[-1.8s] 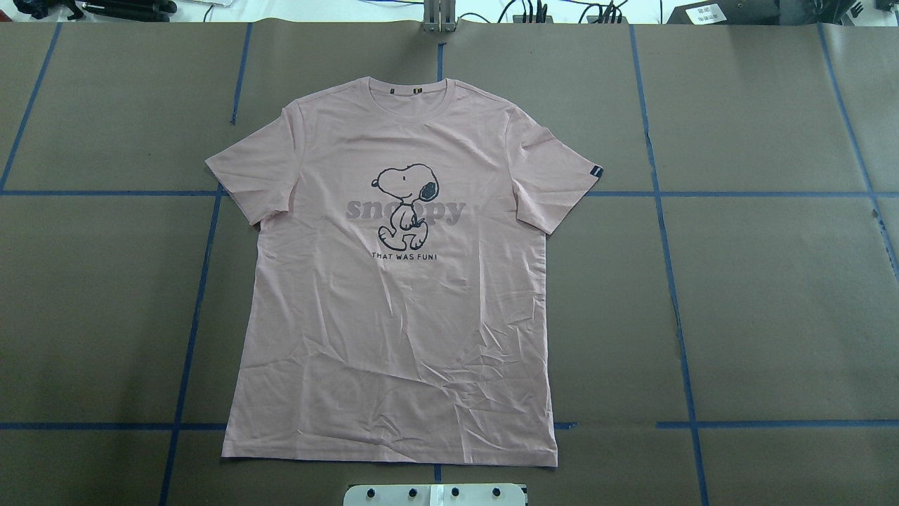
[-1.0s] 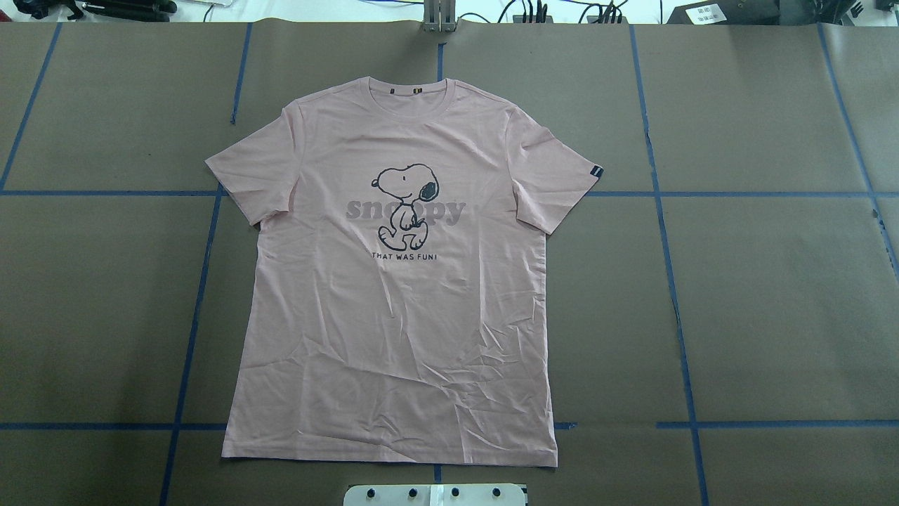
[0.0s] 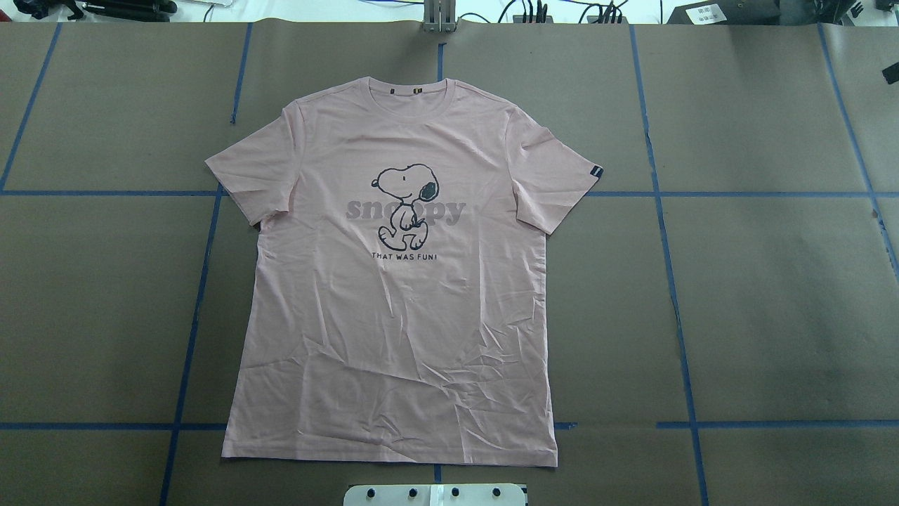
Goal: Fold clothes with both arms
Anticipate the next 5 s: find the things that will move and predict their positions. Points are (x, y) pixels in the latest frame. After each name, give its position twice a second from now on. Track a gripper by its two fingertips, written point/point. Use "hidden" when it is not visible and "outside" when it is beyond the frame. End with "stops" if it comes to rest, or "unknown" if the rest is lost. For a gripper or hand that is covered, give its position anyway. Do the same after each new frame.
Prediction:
robot's left gripper: outside (33, 26)/(77, 50) (79, 47)/(126, 61) (110, 65)/(159, 78) stops
robot's right gripper: (886, 77)/outside (749, 63)/(800, 57) (630, 113)/(679, 112) (589, 138)/(623, 140) (586, 144)/(611, 145) (581, 162)/(606, 163) (583, 166)/(608, 167) (591, 166)/(597, 166) (579, 156)/(580, 156) (543, 138)/(544, 138) (495, 142)/(495, 142)

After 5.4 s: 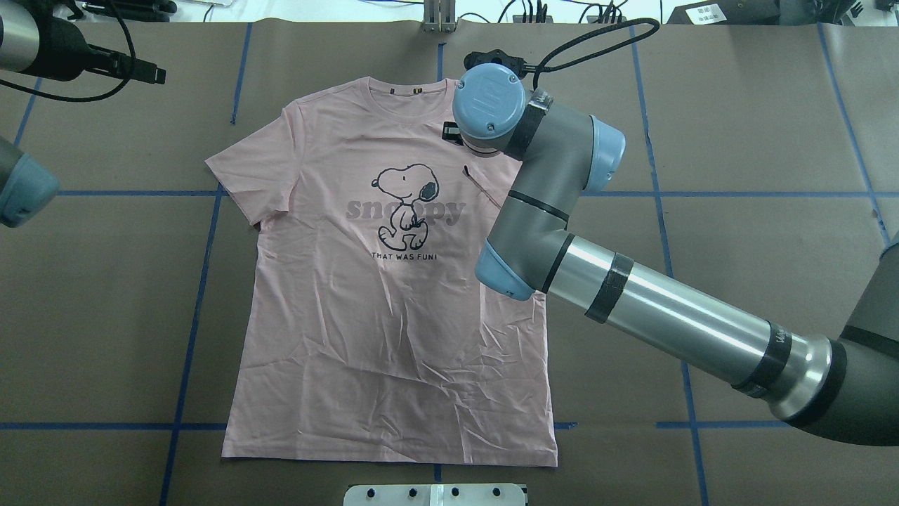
robot's left gripper: (115, 64)/(163, 78) (142, 90)/(188, 99) (163, 114)/(203, 117) (195, 133)/(225, 135) (199, 145)/(226, 148) (202, 152)/(228, 155) (207, 158)/(228, 160) (211, 163)/(228, 165) (226, 160)/(226, 160) (247, 143)/(247, 143) (311, 146)/(312, 146)
robot's right gripper: (479, 144)/(488, 145) (463, 122)/(511, 123) (539, 112)/(593, 110) (554, 113)/(608, 110) stops

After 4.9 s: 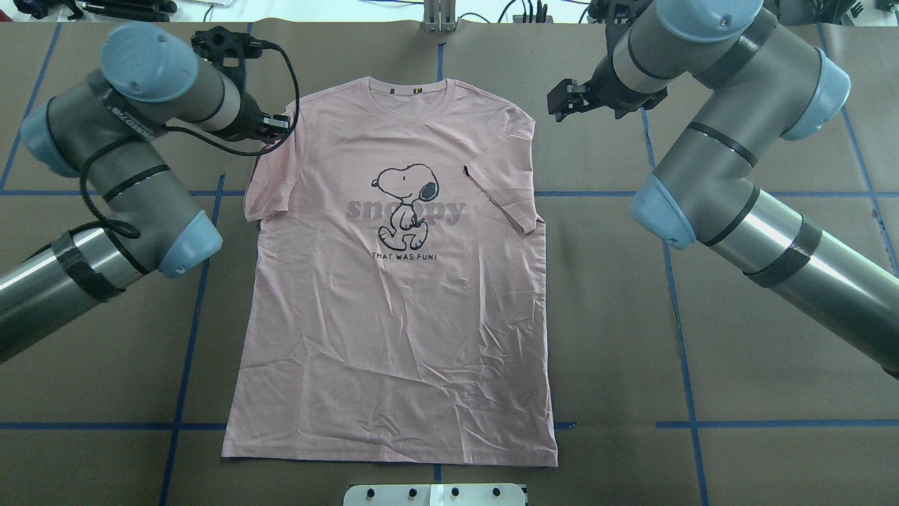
robot's left gripper: (295, 144)/(295, 144) (342, 140)/(342, 140) (330, 138)/(363, 138) (304, 167)/(356, 170) (277, 231)/(330, 234) (268, 335)/(322, 332) (252, 415)/(289, 409) (236, 448)/(269, 442) (222, 450)/(252, 445) (221, 450)/(248, 445) (233, 448)/(235, 448)
robot's right gripper: (558, 116)/(612, 113) (558, 117)/(612, 114) (551, 120)/(605, 118) (518, 181)/(574, 184) (481, 322)/(540, 335) (485, 414)/(540, 429) (504, 431)/(555, 445) stops

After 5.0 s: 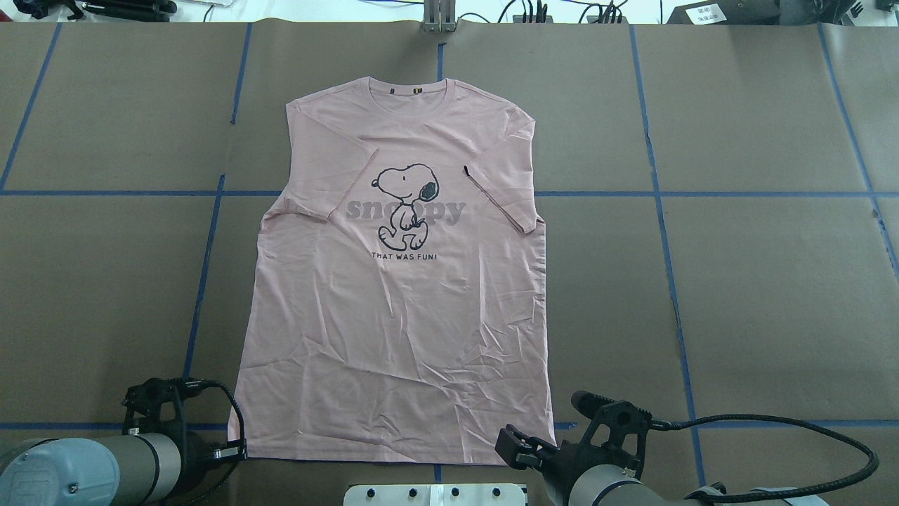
pink Snoopy T-shirt: (399, 281) (399, 281) (399, 281) (399, 281) (399, 281) (399, 286) (401, 303) (402, 319) (403, 338) (403, 332) (402, 286)
robot's left gripper: (233, 448)/(235, 448) (234, 448)/(235, 448) (235, 448)/(236, 448) (236, 448)/(238, 448) (236, 449)/(237, 449) (236, 450)/(237, 450) (237, 452)/(237, 451) (243, 455)/(244, 455) outside (231, 441)/(232, 441) (257, 280)/(258, 280)
robot's right gripper: (508, 432)/(560, 446) (510, 436)/(559, 449) (523, 439)/(558, 449) (532, 442)/(564, 451) (534, 449)/(561, 457) (537, 455)/(559, 462) (546, 456)/(548, 457) (557, 445)/(557, 445) (605, 456)/(606, 457) (604, 406)/(605, 407) (542, 283)/(543, 284)

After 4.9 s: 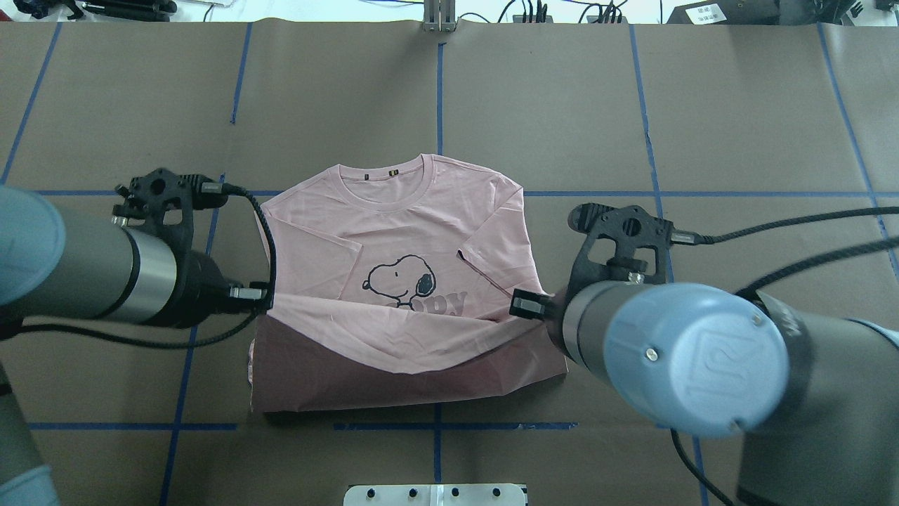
pink Snoopy T-shirt: (403, 290) (399, 273) (400, 266) (399, 262) stops
robot's left gripper: (263, 317)/(264, 317) (236, 213)/(237, 213) (252, 183)/(253, 183) (252, 182)/(253, 182) (249, 183)/(255, 183) (210, 195)/(250, 200) (212, 276)/(262, 274) (250, 327)/(277, 324) (246, 336)/(272, 333) (241, 343)/(267, 341) (248, 351)/(267, 349)
robot's right gripper: (554, 311)/(555, 311) (531, 215)/(531, 215) (519, 165)/(520, 165) (521, 166)/(521, 166) (519, 161)/(526, 162) (508, 155)/(548, 158) (512, 157)/(565, 159) stops

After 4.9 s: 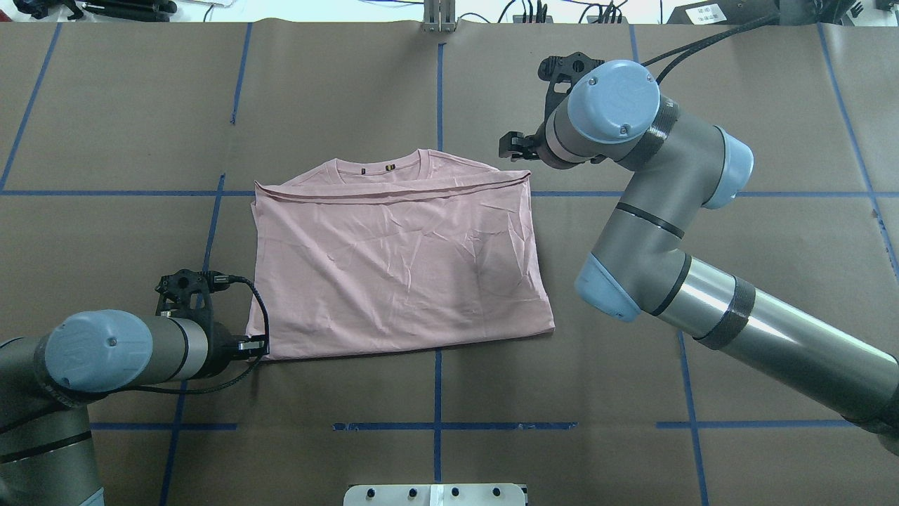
pink Snoopy T-shirt: (398, 257) (398, 257) (390, 254) (367, 246) (339, 221) (310, 189) (302, 180) stops
robot's left gripper: (246, 349)/(267, 347) (252, 352)/(264, 351) (246, 353)/(247, 353) (201, 283)/(202, 283) (198, 150)/(199, 151) (198, 56)/(201, 58) (174, 56)/(200, 67) (176, 62)/(221, 80) stops
robot's right gripper: (514, 156)/(566, 159) (514, 155)/(566, 159) (514, 156)/(566, 159) (514, 156)/(567, 159) (518, 157)/(570, 160) (520, 155)/(573, 159) (487, 156)/(539, 169) (409, 177)/(450, 198) (383, 213)/(412, 229) (378, 227)/(408, 243) (372, 230)/(401, 245)

